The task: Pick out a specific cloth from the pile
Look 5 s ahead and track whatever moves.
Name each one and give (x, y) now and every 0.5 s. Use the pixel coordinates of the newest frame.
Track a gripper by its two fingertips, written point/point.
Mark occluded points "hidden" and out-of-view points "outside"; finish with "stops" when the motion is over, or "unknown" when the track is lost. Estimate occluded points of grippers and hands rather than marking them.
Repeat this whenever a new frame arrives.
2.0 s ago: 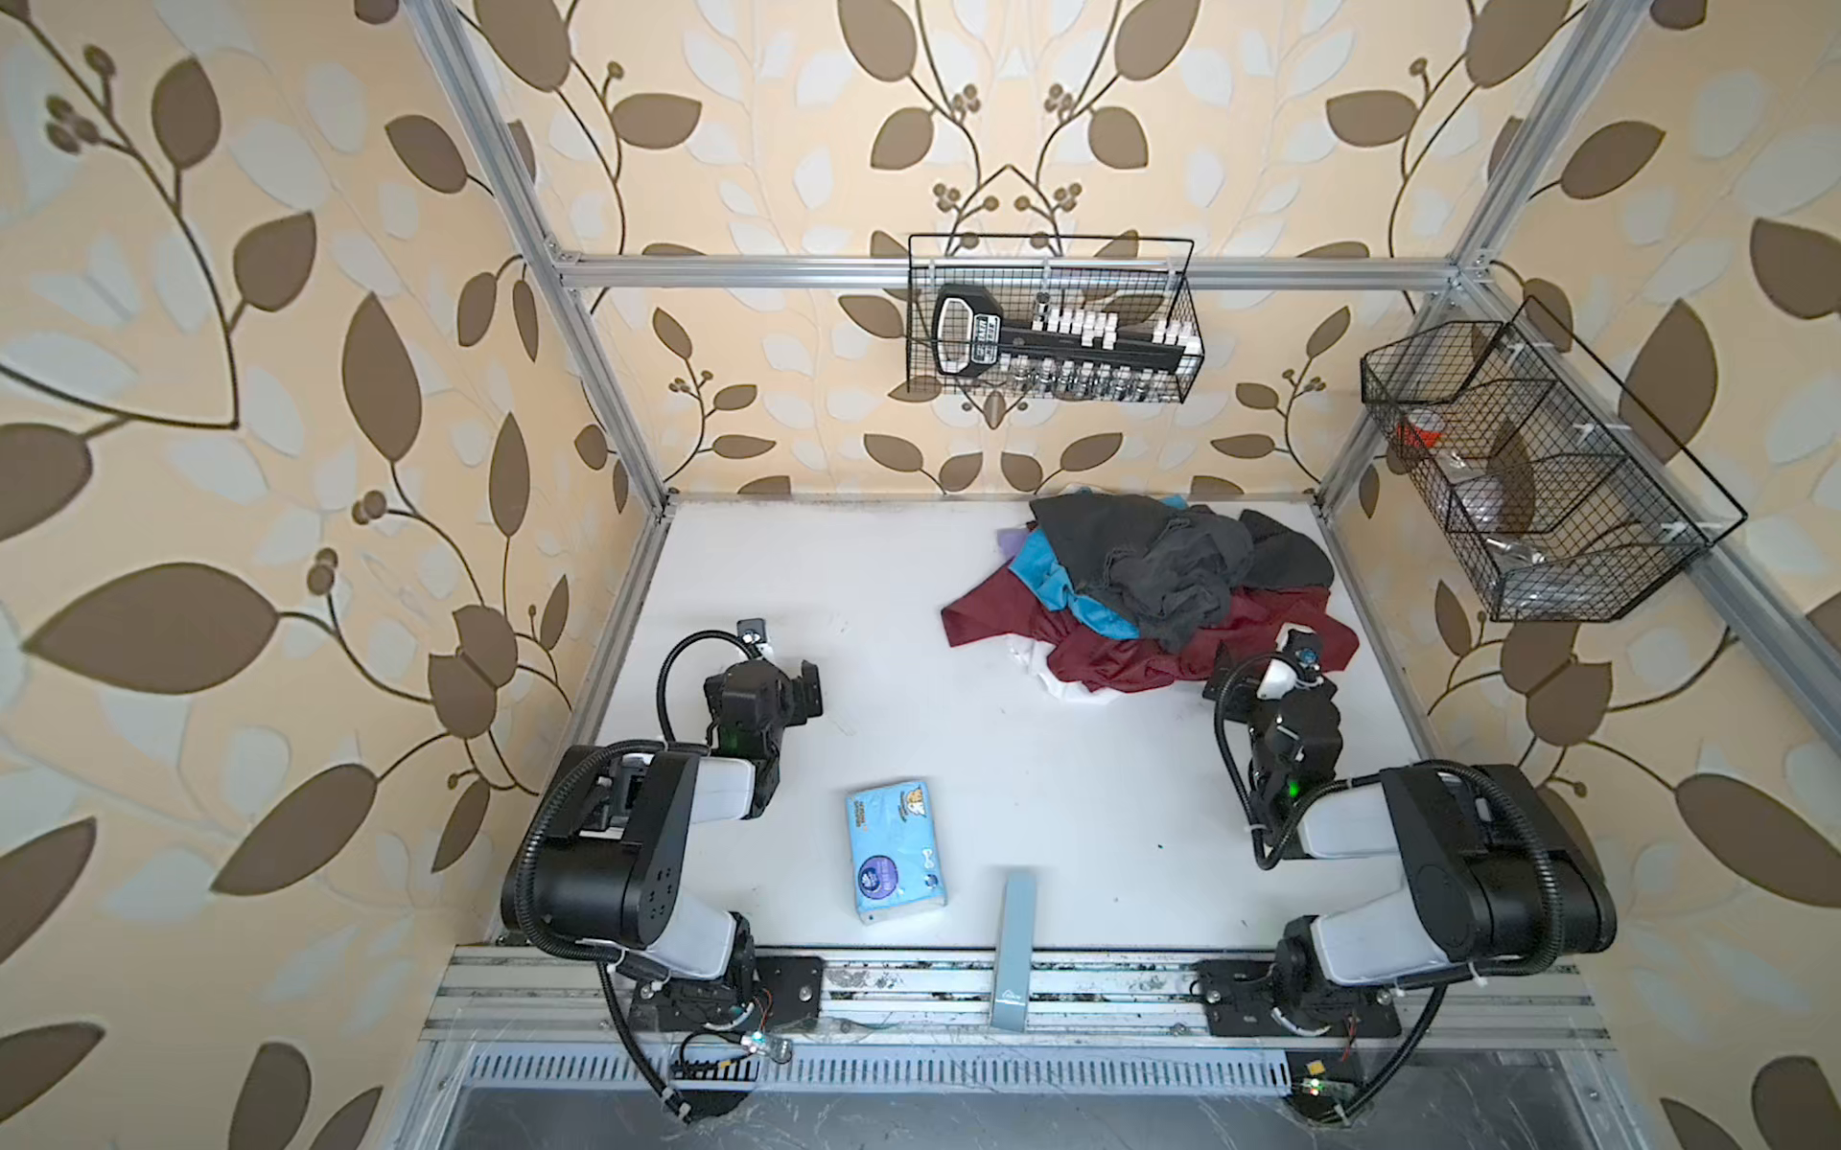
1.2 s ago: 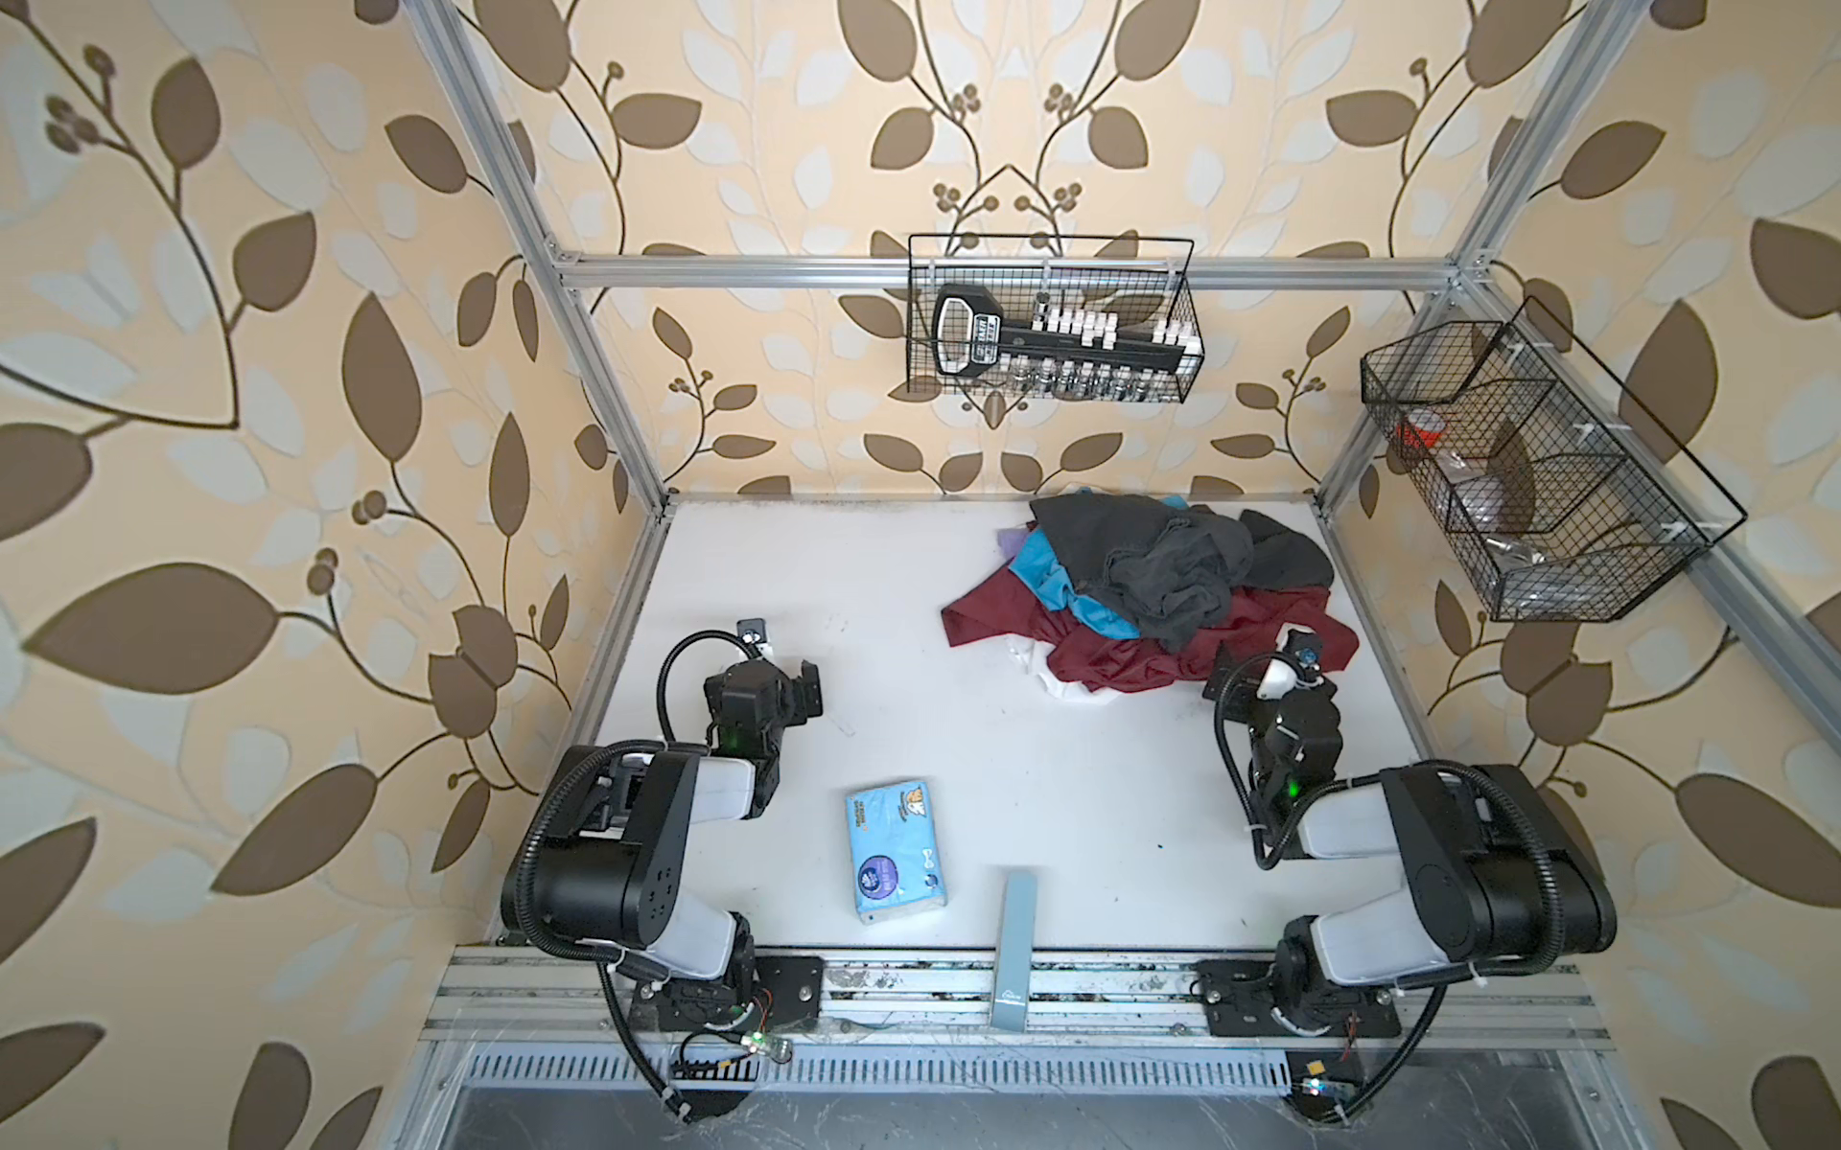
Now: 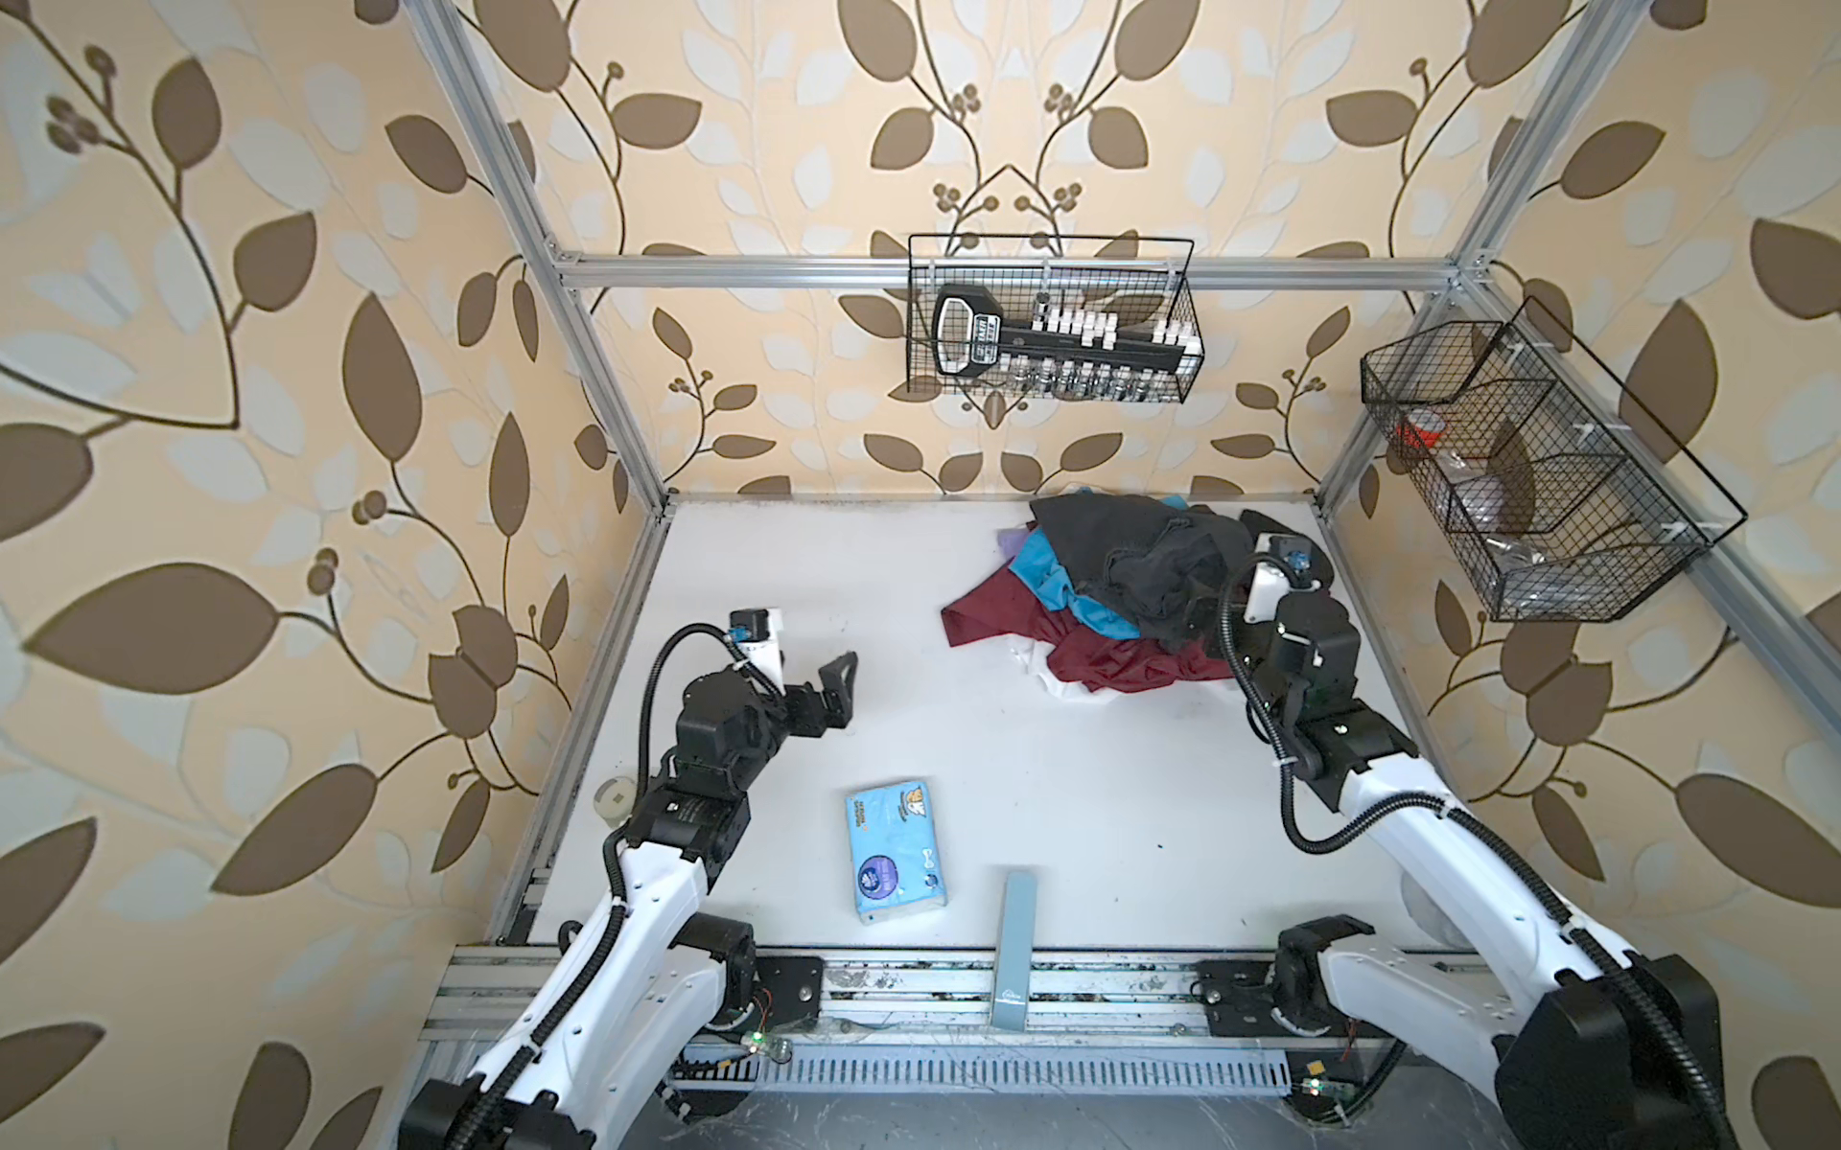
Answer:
maroon cloth: (1148, 624) (1148, 624) (1148, 624) (1148, 624) (1135, 624) (1143, 616) (1176, 596) (1218, 542) (1195, 535) (1093, 576) (1064, 618)
left gripper: (782, 650)/(854, 653) (863, 676)/(923, 701) stops
right gripper: (1197, 607)/(1260, 612) (1125, 664)/(1182, 664) (1115, 659)/(1167, 662) (1128, 653)/(1148, 654) (1170, 598)/(1182, 598) (1226, 540)/(1238, 540) (1273, 454)/(1285, 453) (1319, 313)/(1334, 307) (1279, 270)/(1295, 264) (1075, 339)/(1085, 333) (1041, 497)/(1051, 491)

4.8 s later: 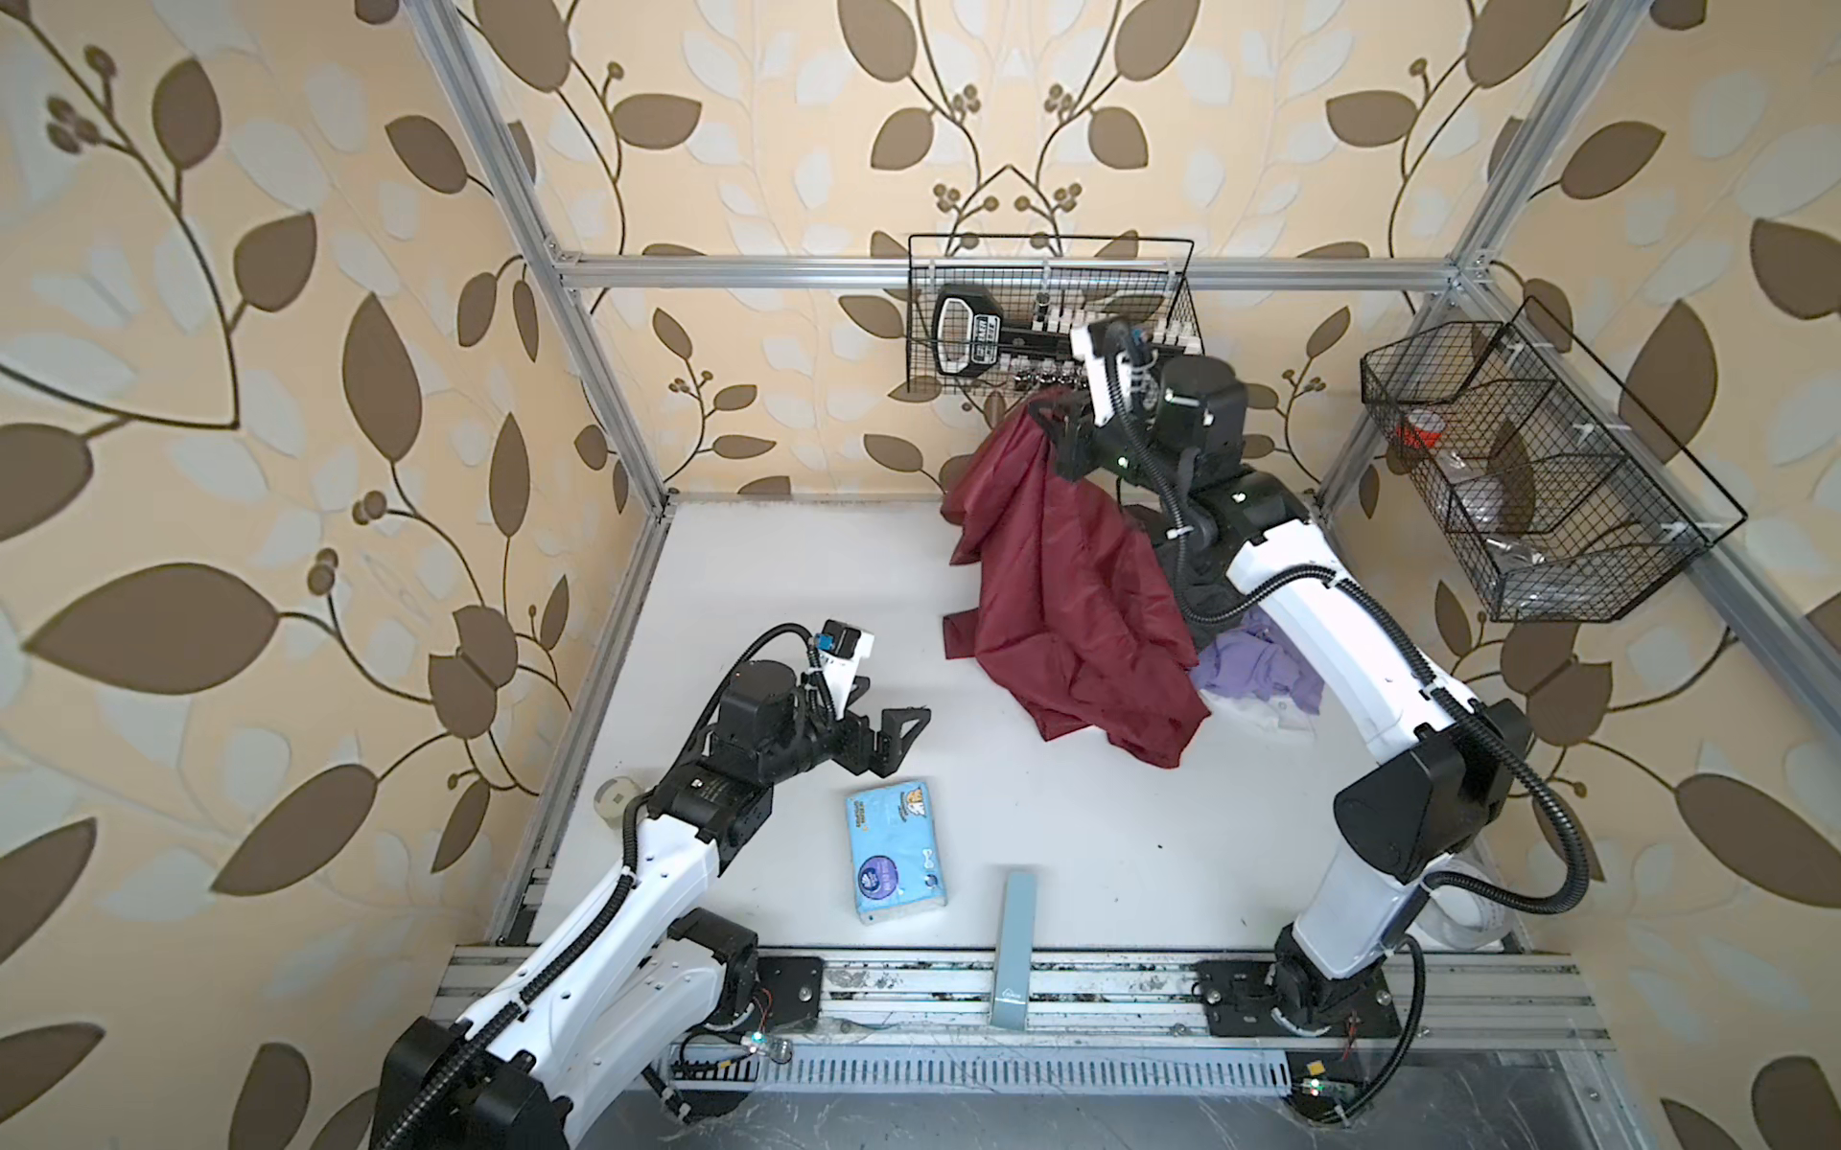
maroon cloth: (1073, 598) (1054, 639) (1047, 644) (1045, 646) (1044, 649) (1041, 638) (1039, 616) (951, 543) (823, 569) (779, 645) (786, 642)
right gripper: (1033, 411)/(1041, 405) (1048, 600)/(1062, 592) (1041, 681)/(1067, 661) (1031, 708)/(1062, 712) (1028, 723)/(1047, 732) (1059, 690)/(1070, 693) (1056, 602)/(1068, 599) (961, 486)/(971, 480) (853, 495)/(861, 489) (842, 594)/(851, 586) (874, 599)/(882, 588)

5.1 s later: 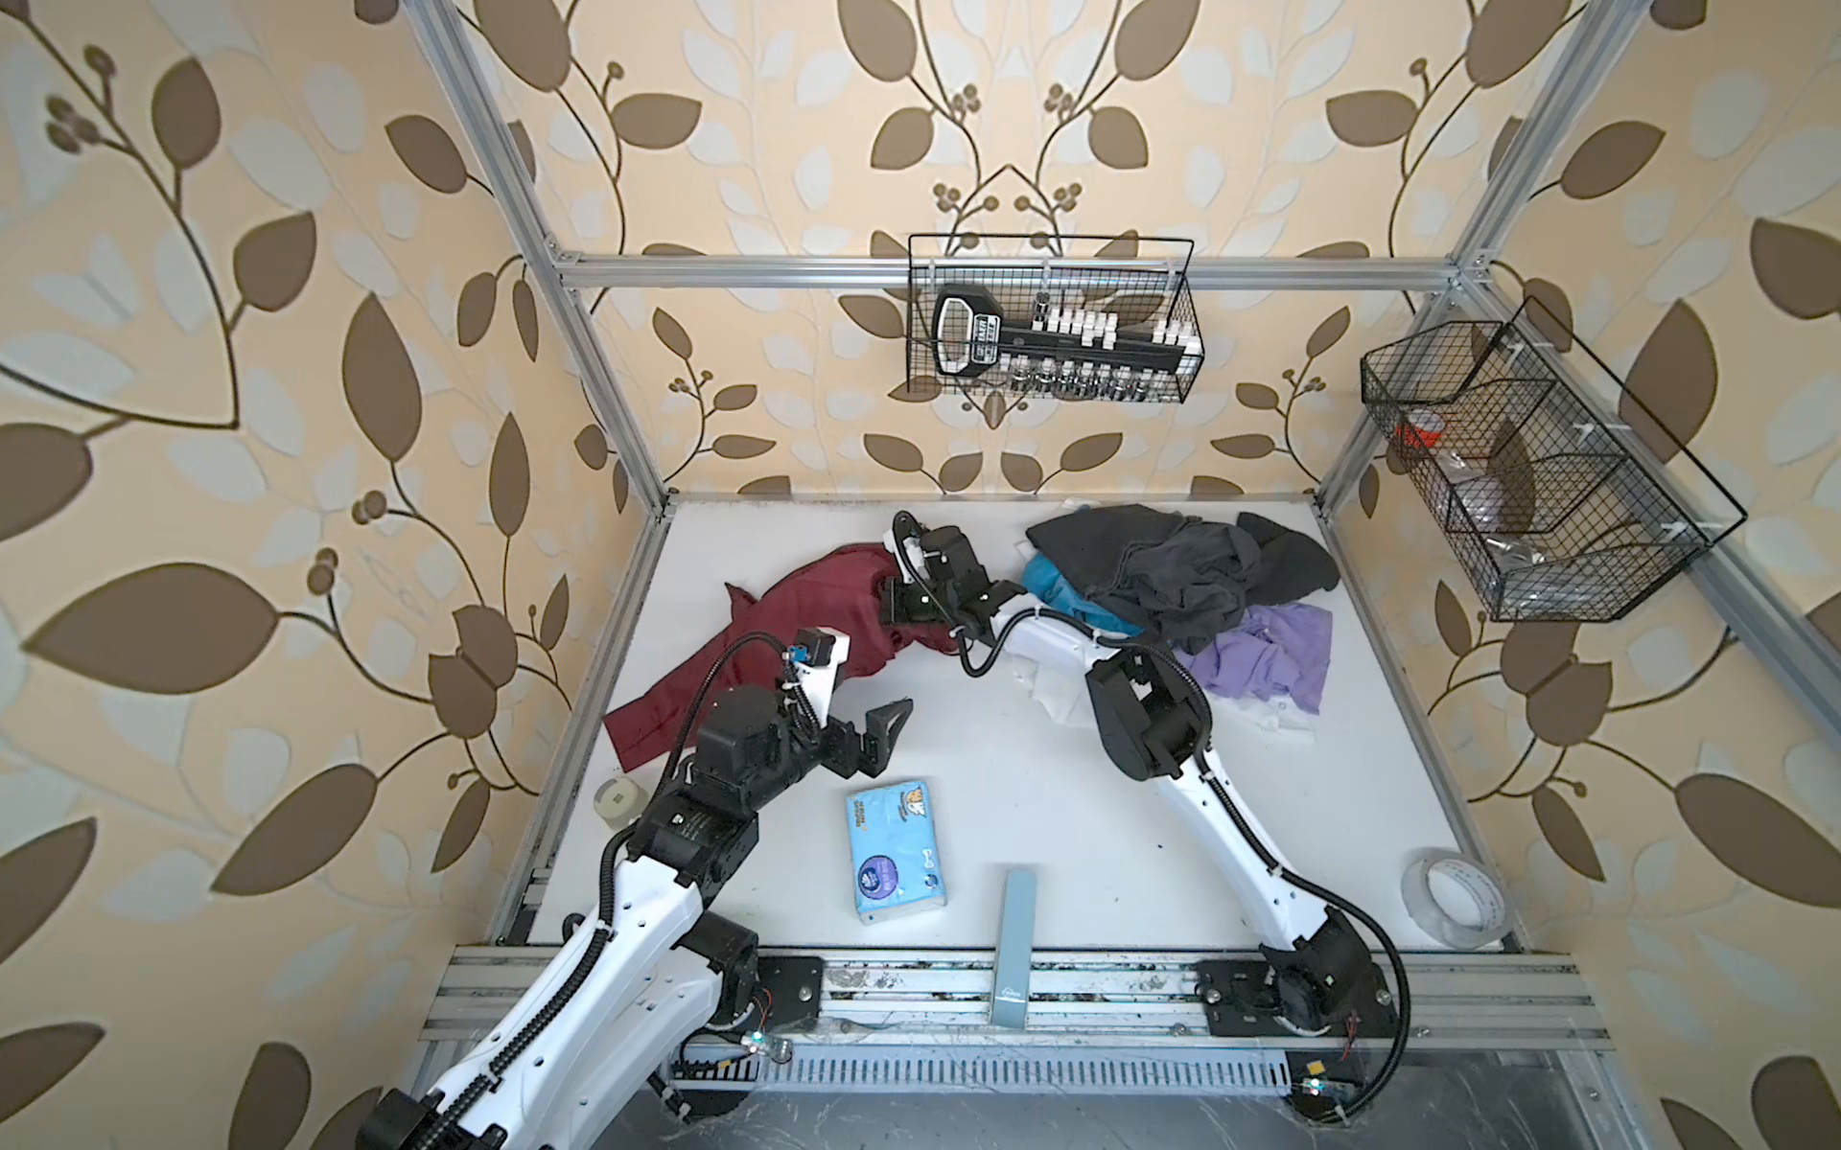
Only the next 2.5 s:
left gripper: (843, 673)/(912, 701) (840, 673)/(909, 701) (837, 673)/(909, 699) (775, 684)/(847, 685) (716, 687)/(788, 684) (748, 676)/(811, 676)
right gripper: (880, 595)/(889, 584) (860, 615)/(869, 586) (872, 638)/(883, 609) (1117, 622)/(1169, 612) (1191, 658)/(1254, 658) (1200, 667)/(1263, 667)

